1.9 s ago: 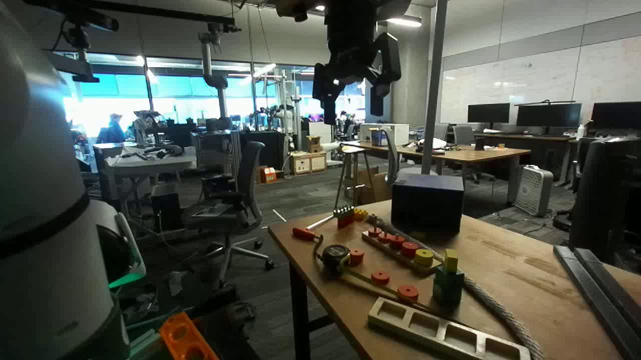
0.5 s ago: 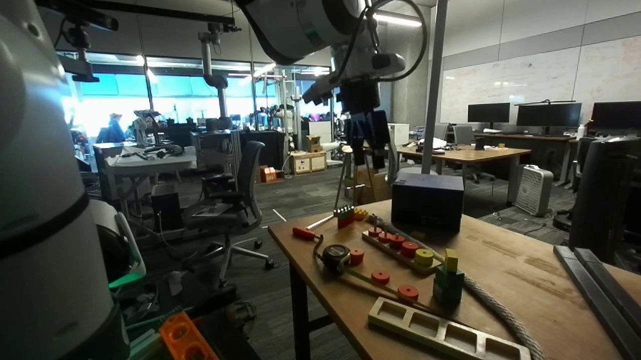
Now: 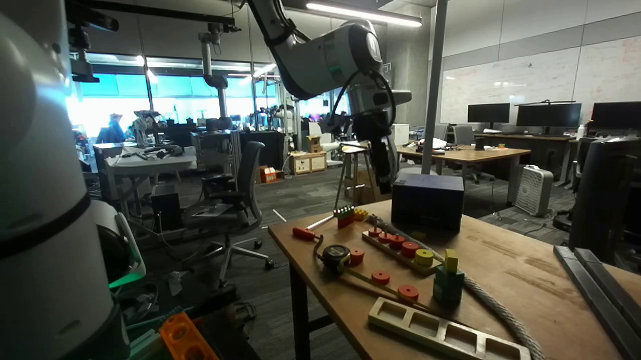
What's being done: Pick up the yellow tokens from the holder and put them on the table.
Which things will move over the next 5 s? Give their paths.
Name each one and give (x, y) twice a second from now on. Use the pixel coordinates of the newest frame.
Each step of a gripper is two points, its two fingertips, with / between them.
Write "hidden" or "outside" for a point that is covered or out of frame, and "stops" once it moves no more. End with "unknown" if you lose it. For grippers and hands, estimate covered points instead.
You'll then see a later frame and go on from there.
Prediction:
gripper: (387, 193)/(382, 186) (410, 199)/(416, 188) (429, 211)/(448, 197) (424, 231)/(452, 218) (418, 243)/(447, 231) (416, 248)/(447, 237) (414, 249)/(445, 239) (416, 254)/(447, 244) (416, 258)/(446, 248) stops

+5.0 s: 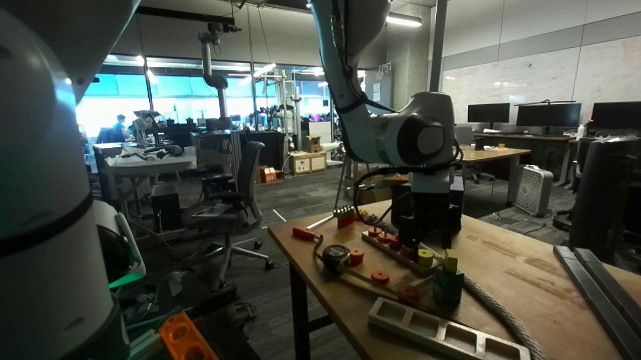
yellow round token: (424, 255) (425, 255) (430, 253) (430, 249) (431, 239) (419, 241) (408, 247) (399, 253) (392, 258) stops
yellow round token: (424, 260) (425, 260) (429, 259) (429, 255) (431, 245) (418, 247) (406, 253) (394, 258) (385, 263) stops
gripper: (415, 262)/(445, 251) (417, 263)/(443, 253) (424, 263)/(437, 258) (424, 261)/(437, 255) (426, 251)/(438, 245) (420, 252)/(430, 246) (388, 258)/(397, 252) (386, 259)/(393, 252) (383, 262)/(395, 248) (380, 260)/(392, 244) (382, 205)/(381, 197)

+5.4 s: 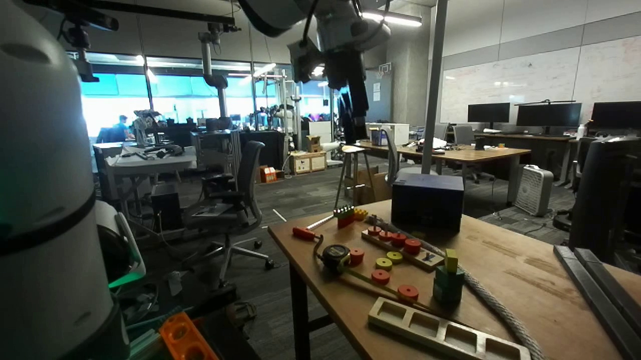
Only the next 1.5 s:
gripper: (362, 139)/(353, 145) (325, 46)/(309, 72) outside outside

